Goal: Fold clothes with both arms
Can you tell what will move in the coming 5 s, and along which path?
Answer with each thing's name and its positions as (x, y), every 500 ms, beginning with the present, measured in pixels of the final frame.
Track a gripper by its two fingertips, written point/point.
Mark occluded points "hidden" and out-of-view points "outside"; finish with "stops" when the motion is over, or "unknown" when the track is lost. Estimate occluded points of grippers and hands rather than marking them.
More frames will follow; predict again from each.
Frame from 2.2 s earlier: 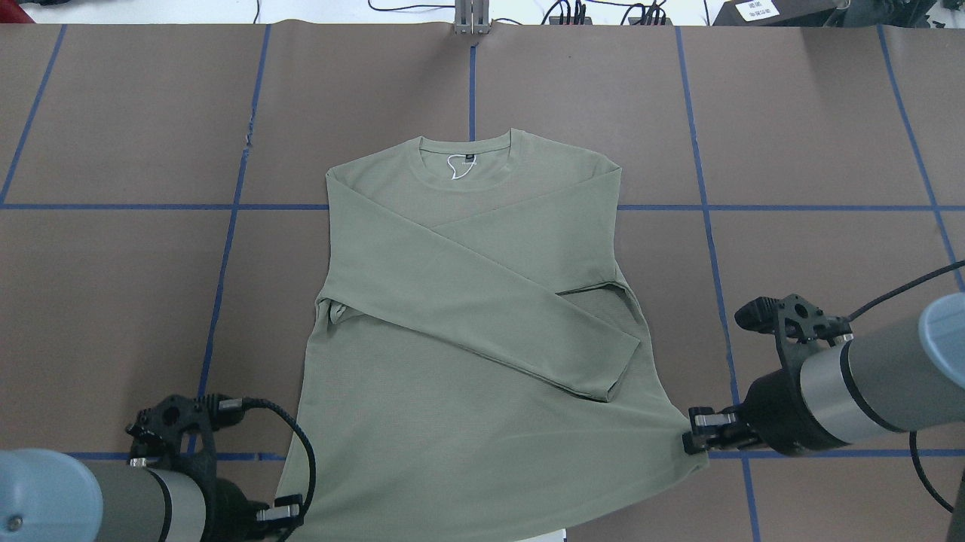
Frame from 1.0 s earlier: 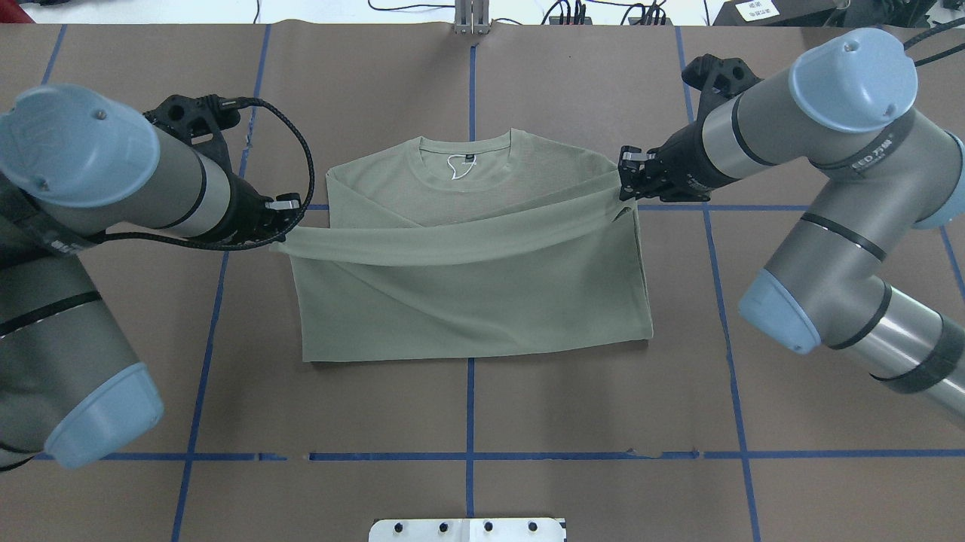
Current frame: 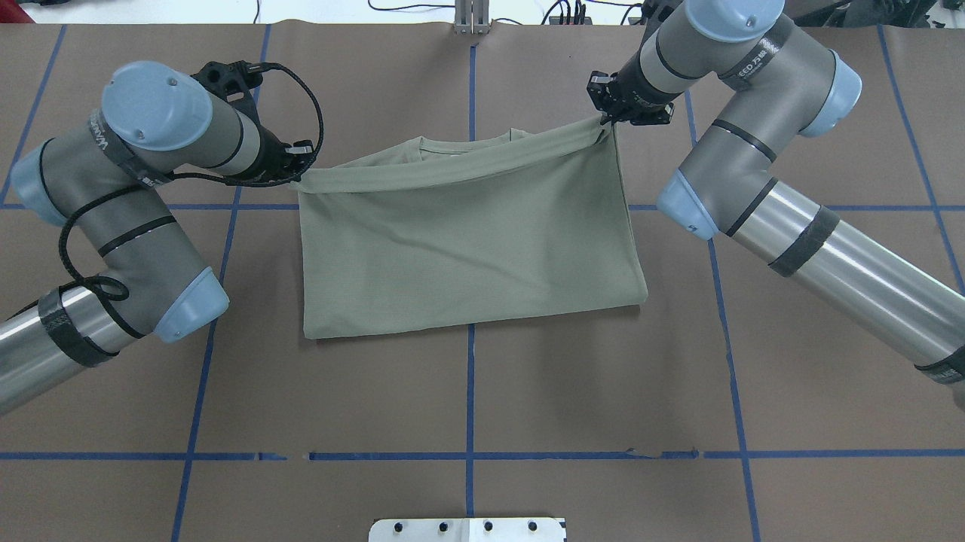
robot's left gripper: (294, 176)/(296, 175) (294, 170)/(296, 170) (311, 160)/(313, 160) (311, 155)/(313, 155) (311, 154)/(314, 153) (294, 155)/(329, 144) (288, 153)/(338, 137) stops
robot's right gripper: (605, 121)/(606, 122) (612, 121)/(613, 122) (615, 123)/(617, 124) (617, 125)/(618, 126) (615, 124)/(617, 126) (600, 120)/(625, 130) (582, 156)/(631, 172) (600, 220)/(649, 235) (605, 249)/(654, 262) (594, 266)/(645, 278) (596, 281)/(648, 292)

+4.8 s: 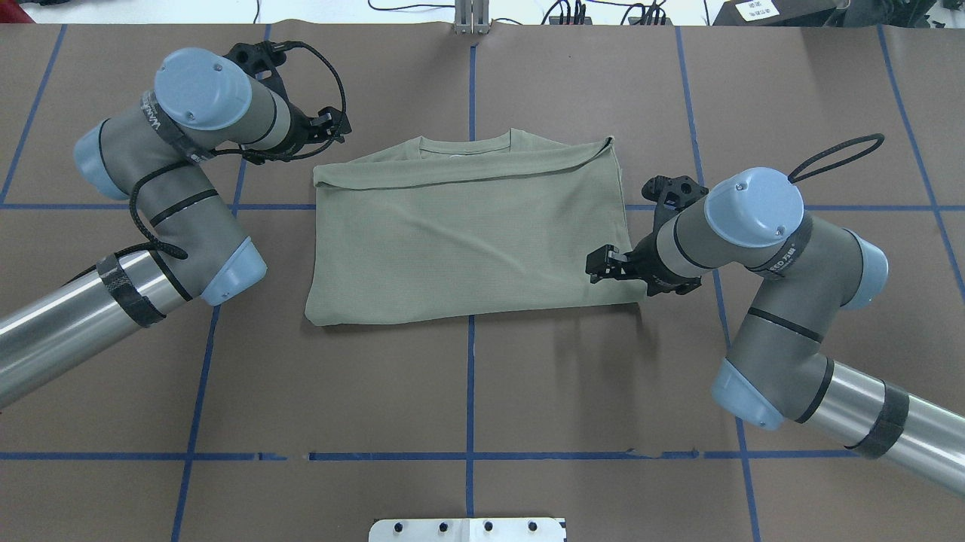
olive green long-sleeve shirt: (473, 230) (473, 230) (473, 230) (473, 231) (479, 239) (534, 296) (588, 352) (610, 374) stops
robot's left gripper: (289, 155)/(340, 138) (291, 154)/(341, 138) (291, 155)/(342, 138) (293, 154)/(343, 137) (296, 152)/(346, 135) (297, 151)/(347, 132) (301, 154)/(350, 133) (310, 164)/(359, 143) (347, 213)/(397, 194) (390, 303)/(439, 276) (413, 369)/(460, 337)
robot's right gripper: (595, 277)/(646, 288) (600, 285)/(651, 296) (601, 288)/(651, 299) (618, 295)/(627, 297) (633, 301)/(635, 302) (674, 360)/(677, 360) (731, 488)/(734, 488) outside (693, 475)/(753, 478) (688, 349)/(746, 362) (683, 318)/(740, 334)

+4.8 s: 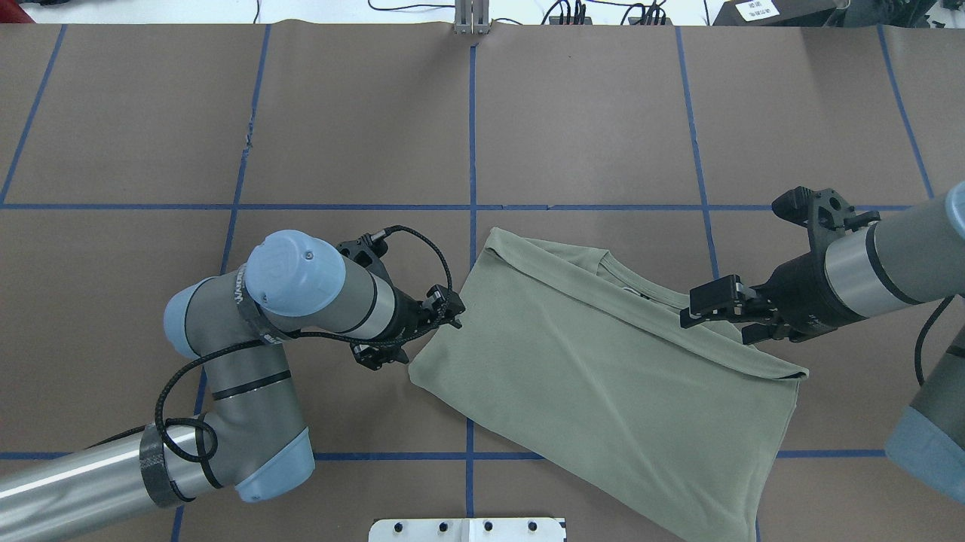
olive green long-sleeve shirt: (614, 378) (614, 378) (614, 378) (614, 378) (615, 379) (614, 377) (575, 353) (515, 311) (491, 268) (476, 236) (475, 232)
robot's left gripper: (408, 354)/(456, 323) (417, 390)/(463, 355) (418, 407)/(460, 372) (420, 400)/(457, 369) (428, 392)/(451, 373) (435, 367)/(438, 365) (402, 285)/(405, 282) (378, 201)/(381, 199) (389, 134)/(392, 132) (411, 95)/(415, 94) (407, 87)/(423, 81)
robot's right gripper: (683, 321)/(740, 336) (683, 317)/(739, 333) (683, 317)/(740, 332) (684, 316)/(741, 332) (685, 315)/(742, 330) (686, 313)/(743, 329) (689, 306)/(746, 322) (689, 292)/(745, 309) (689, 286)/(745, 304) stops

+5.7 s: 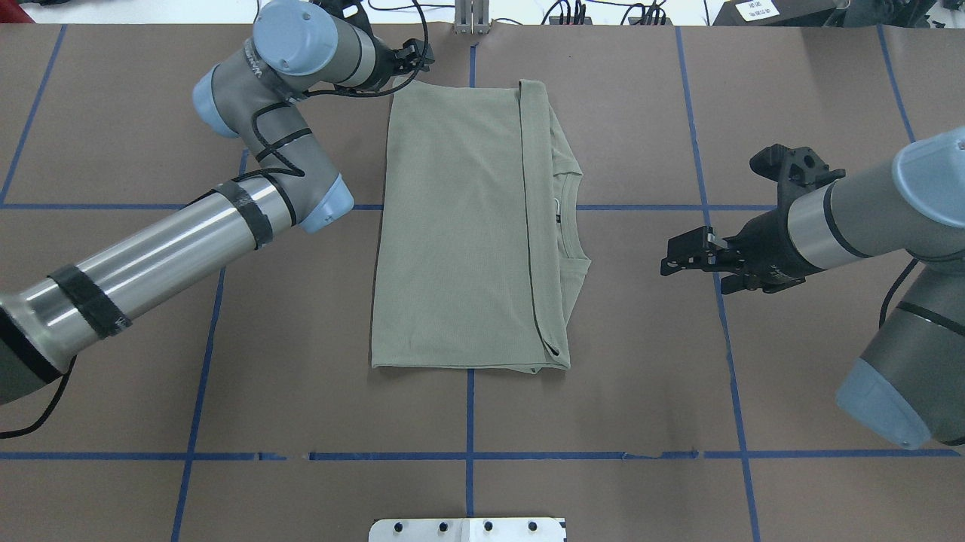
robot's left gripper: (377, 86)/(423, 69) (330, 128)/(378, 113) (291, 151)/(345, 136) (292, 160)/(347, 145) (294, 162)/(348, 147) (298, 162)/(352, 147) (300, 161)/(354, 147) stops
robot's right gripper: (664, 270)/(719, 286) (626, 270)/(681, 279) (562, 282)/(620, 279) (533, 322)/(588, 313) (536, 336)/(590, 325) (545, 342)/(599, 329) (568, 342)/(621, 328) (595, 339)/(649, 324) (560, 305)/(614, 289) (549, 264)/(601, 248) (540, 252)/(591, 236)

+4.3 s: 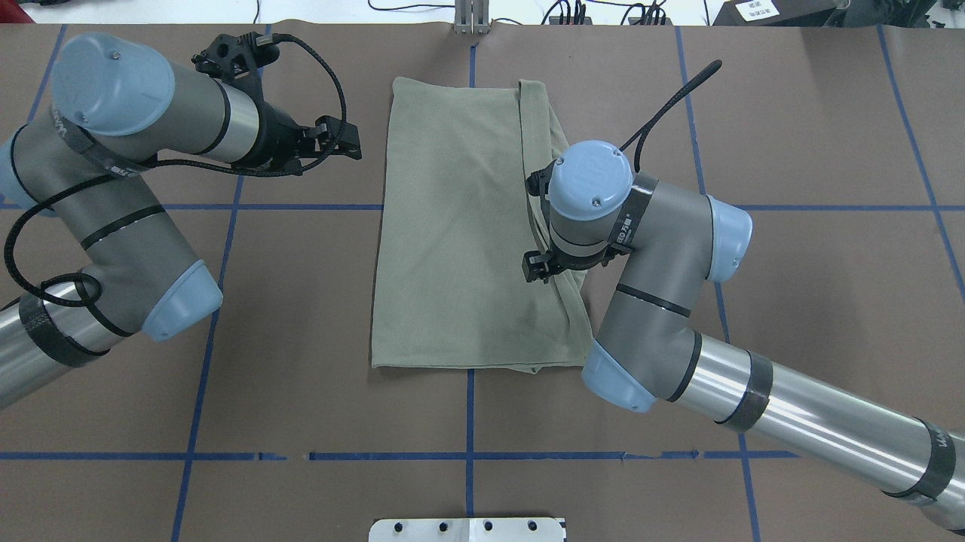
robot's left gripper: (303, 167)/(357, 153) (306, 165)/(359, 151) (306, 165)/(360, 151) (306, 165)/(360, 151) (308, 165)/(362, 151) (309, 165)/(363, 150) (312, 162)/(366, 147) (320, 156)/(375, 141) stops
robot's right gripper: (547, 279)/(601, 263) (543, 254)/(595, 237) (541, 253)/(591, 237) (552, 255)/(602, 239) (589, 245)/(639, 230) (602, 223)/(654, 208) (559, 191)/(609, 177) (542, 182)/(590, 168) (547, 186)/(595, 171) (554, 190)/(601, 174) (562, 180)/(609, 163)

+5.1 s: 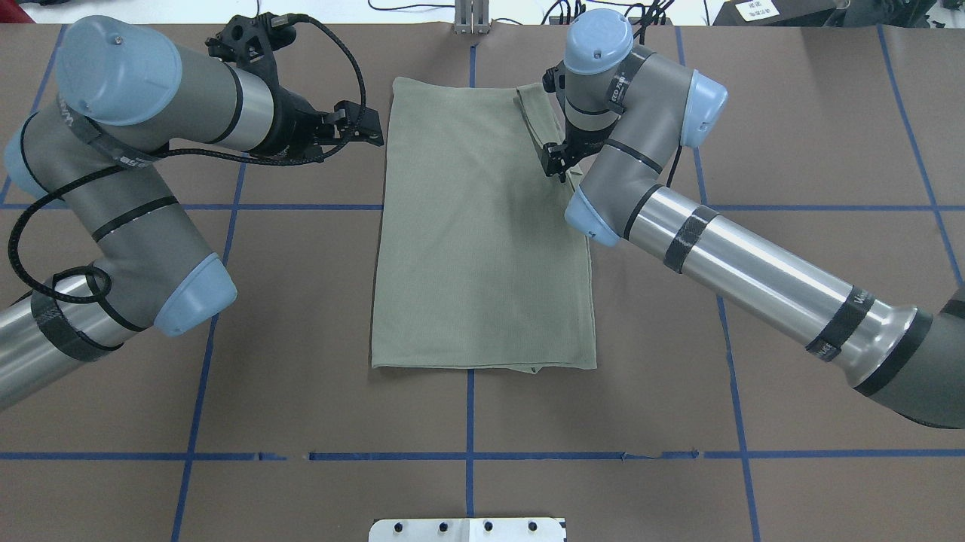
robot's left gripper: (324, 153)/(379, 138) (327, 152)/(382, 137) (328, 150)/(383, 135) (324, 145)/(379, 130) (323, 144)/(377, 129) (322, 144)/(376, 128) (320, 142)/(375, 126) (319, 140)/(374, 124) (320, 141)/(375, 125) (330, 196)/(383, 178) (350, 268)/(399, 242)
robot's right gripper: (564, 178)/(611, 162) (566, 177)/(613, 160) (583, 163)/(630, 147) (572, 141)/(620, 126) (539, 124)/(585, 107) (530, 134)/(574, 116) (543, 132)/(589, 114) (579, 114)/(625, 98) (581, 102)/(628, 88) (583, 114)/(633, 102) (586, 158)/(638, 150)

